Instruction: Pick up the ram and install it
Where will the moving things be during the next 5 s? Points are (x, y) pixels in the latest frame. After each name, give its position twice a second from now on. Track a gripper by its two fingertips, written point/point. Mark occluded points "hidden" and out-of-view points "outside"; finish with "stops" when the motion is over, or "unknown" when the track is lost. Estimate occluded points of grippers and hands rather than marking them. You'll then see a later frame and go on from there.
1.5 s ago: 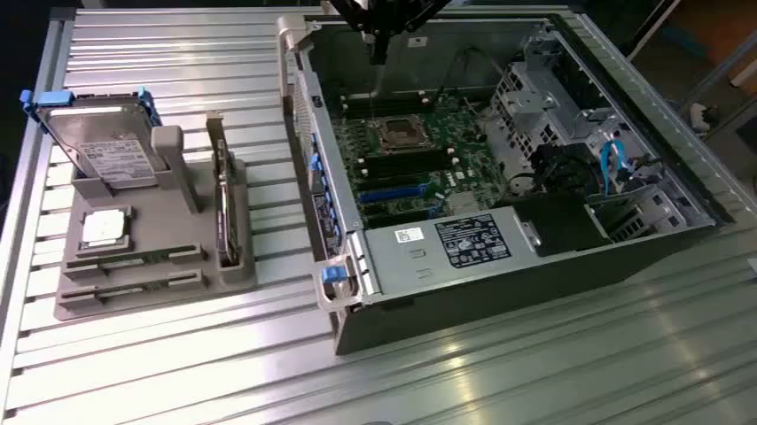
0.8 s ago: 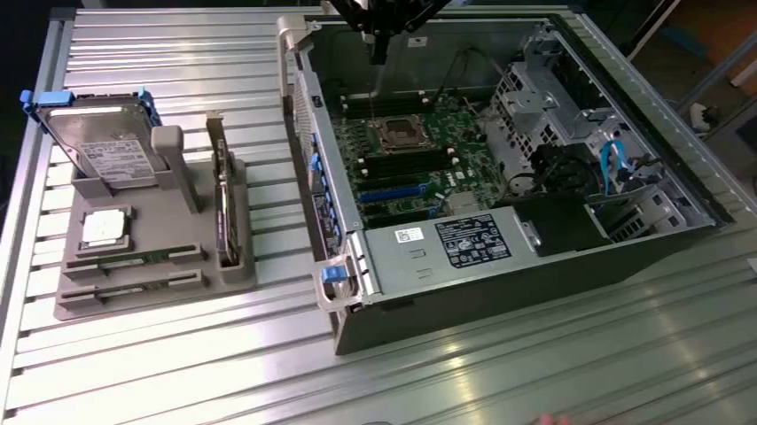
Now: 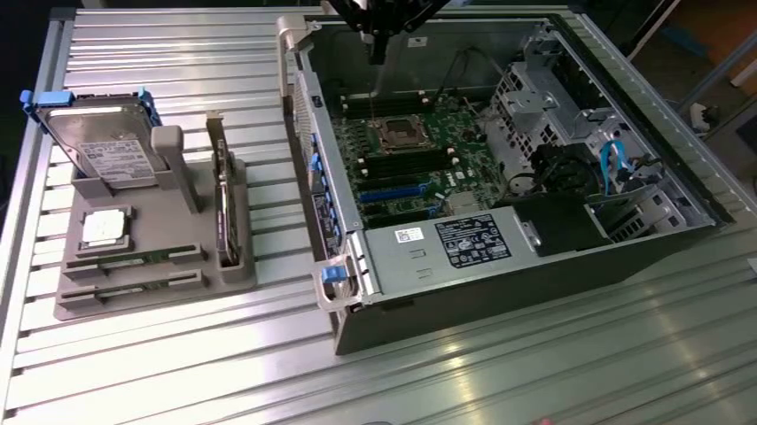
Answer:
gripper: (376, 59)/(375, 59) (369, 59)/(368, 59) (359, 59)/(359, 59) (349, 60)/(349, 60) (336, 61)/(336, 61) (324, 61)/(323, 61) (312, 62)/(311, 62) (300, 63)/(299, 63) (289, 63)/(288, 63) (274, 64)/(273, 64) (262, 65)/(261, 65)

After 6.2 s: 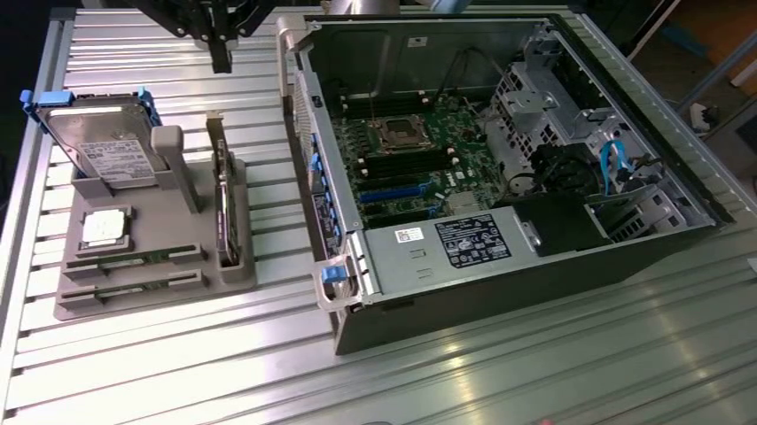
gripper: (226, 67)/(226, 67) (210, 68)/(209, 68) (190, 69)/(189, 69) (174, 70)/(173, 70) (157, 71)/(156, 71) (139, 72)/(138, 72) (136, 72)/(136, 72) (133, 72)/(132, 72) (123, 72)/(123, 73) (112, 73)/(111, 73) (111, 73)/(110, 73)

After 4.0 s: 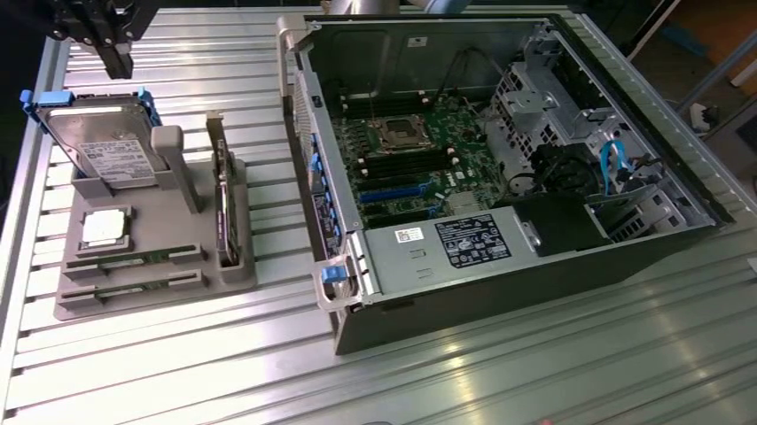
gripper: (123, 72)/(123, 73) (112, 73)/(111, 73) (111, 73)/(110, 73) (111, 73)/(110, 73) (111, 75)/(110, 75) (110, 81)/(109, 81) (108, 88)/(107, 88) (107, 96)/(106, 96) (105, 104)/(104, 104) (103, 114)/(102, 114) (101, 127)/(100, 127)

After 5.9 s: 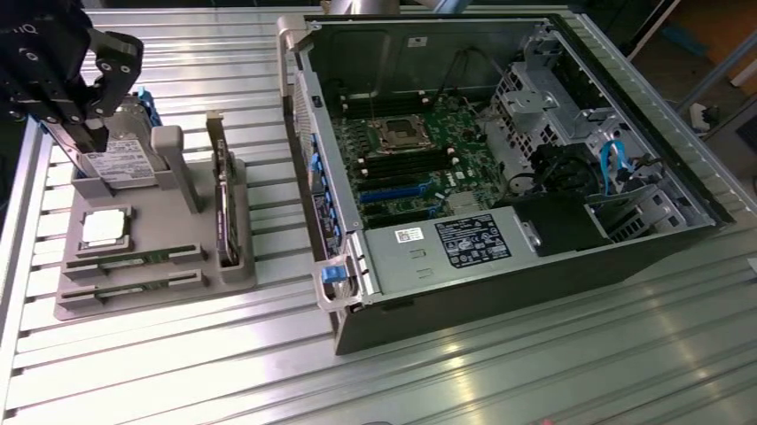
gripper: (98, 144)/(97, 144) (96, 152)/(96, 152) (95, 161)/(94, 161) (95, 164)/(94, 164) (95, 164)/(94, 164) (95, 162)/(94, 162) (95, 157)/(94, 158) (96, 151)/(95, 151) stops

